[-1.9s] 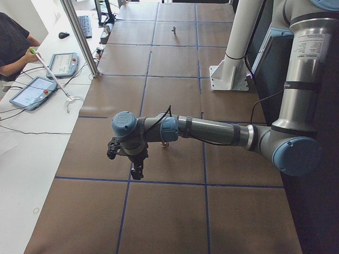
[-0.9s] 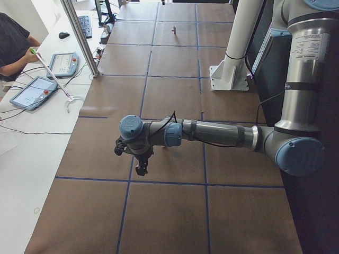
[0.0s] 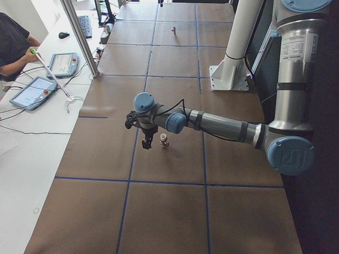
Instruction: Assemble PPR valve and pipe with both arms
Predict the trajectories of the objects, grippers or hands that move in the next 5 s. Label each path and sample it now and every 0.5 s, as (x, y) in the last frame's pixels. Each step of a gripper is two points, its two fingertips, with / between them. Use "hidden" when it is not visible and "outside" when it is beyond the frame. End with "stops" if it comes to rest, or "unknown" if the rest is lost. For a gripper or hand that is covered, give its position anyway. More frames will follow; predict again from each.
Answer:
white and brass PPR valve: (164, 140) (164, 140) (164, 140) (164, 140) (164, 140) (164, 140) (164, 140) (164, 140) (165, 121) (165, 99) (166, 84)
robot's left gripper: (150, 148)/(156, 133) (156, 139)/(163, 126) (158, 139)/(164, 127) (158, 143)/(165, 131) (160, 144)/(166, 133) (160, 143)/(166, 133) (161, 142)/(166, 135) (162, 141)/(165, 135) (160, 129)/(163, 123) (165, 99)/(166, 93) (169, 78)/(170, 73)

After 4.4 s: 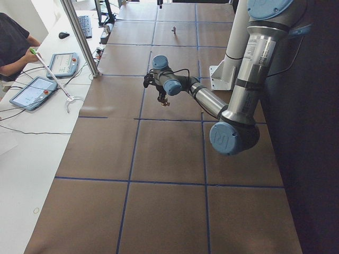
white and brass PPR valve: (165, 102) (166, 86) (167, 71) stops
robot's left gripper: (163, 103)/(165, 97) (169, 80)/(170, 75) (166, 70)/(167, 66) (165, 69)/(166, 65) (165, 71)/(166, 67) (165, 72)/(166, 68) (165, 73)/(166, 67) (165, 70)/(166, 62) (163, 67)/(164, 58) (162, 68)/(163, 59) (162, 70)/(163, 60)
robot's right gripper: (161, 9)/(158, 6) (161, 9)/(159, 6) (161, 9)/(159, 6) (161, 9)/(159, 6) (161, 9)/(159, 6) (161, 9)/(159, 6) (161, 9)/(159, 6) (161, 9)/(159, 6) (166, 20)/(166, 16) (173, 29)/(173, 25) (174, 32)/(174, 28)

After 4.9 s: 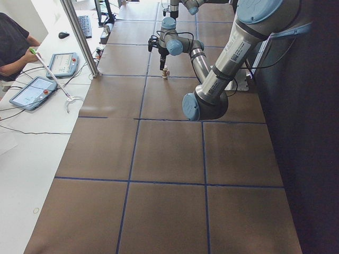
robot's left gripper: (162, 70)/(163, 60) (161, 70)/(162, 60) (161, 70)/(162, 60) (164, 74)/(165, 64) (167, 82)/(168, 71) (170, 85)/(171, 74) stops
robot's right gripper: (174, 32)/(174, 28) (175, 32)/(174, 30) (173, 32)/(173, 30) (165, 37)/(166, 36) (163, 51)/(165, 49) (164, 61)/(165, 60) (165, 63)/(166, 62) stops

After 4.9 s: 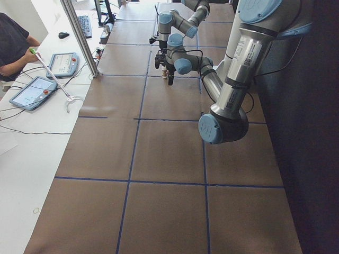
robot's left gripper: (170, 85)/(171, 74) (170, 85)/(171, 74) (170, 85)/(171, 74) (170, 85)/(171, 74) (170, 85)/(171, 74) (170, 84)/(171, 73) (170, 88)/(170, 77) (168, 99)/(170, 87) (161, 118)/(166, 105) (151, 142)/(159, 127) (152, 168)/(158, 150)
robot's right gripper: (164, 65)/(166, 63) (164, 65)/(166, 64) (164, 66)/(166, 64) (164, 66)/(166, 64) (163, 66)/(167, 63) (163, 59)/(168, 54) (167, 40)/(172, 37) (166, 25)/(169, 21) (164, 11)/(164, 7) (164, 2)/outside (164, 0)/outside

